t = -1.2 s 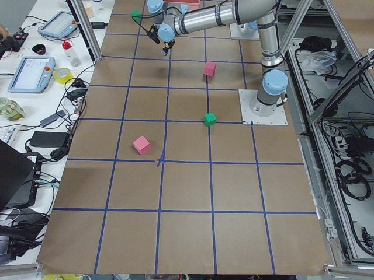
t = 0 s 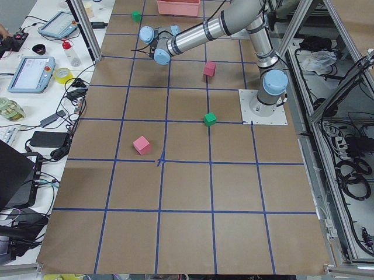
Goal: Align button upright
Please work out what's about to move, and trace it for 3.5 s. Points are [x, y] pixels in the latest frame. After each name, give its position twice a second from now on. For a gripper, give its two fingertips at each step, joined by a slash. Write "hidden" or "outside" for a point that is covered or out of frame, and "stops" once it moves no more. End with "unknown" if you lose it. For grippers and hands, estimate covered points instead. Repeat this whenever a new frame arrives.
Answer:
robot's left gripper: [172, 52]/[166, 50] [174, 52]/[165, 50] [171, 54]/[160, 48] [173, 52]/[169, 41] [173, 43]/[176, 33] [171, 45]/[174, 34] [168, 44]/[171, 32] [168, 44]/[171, 32]

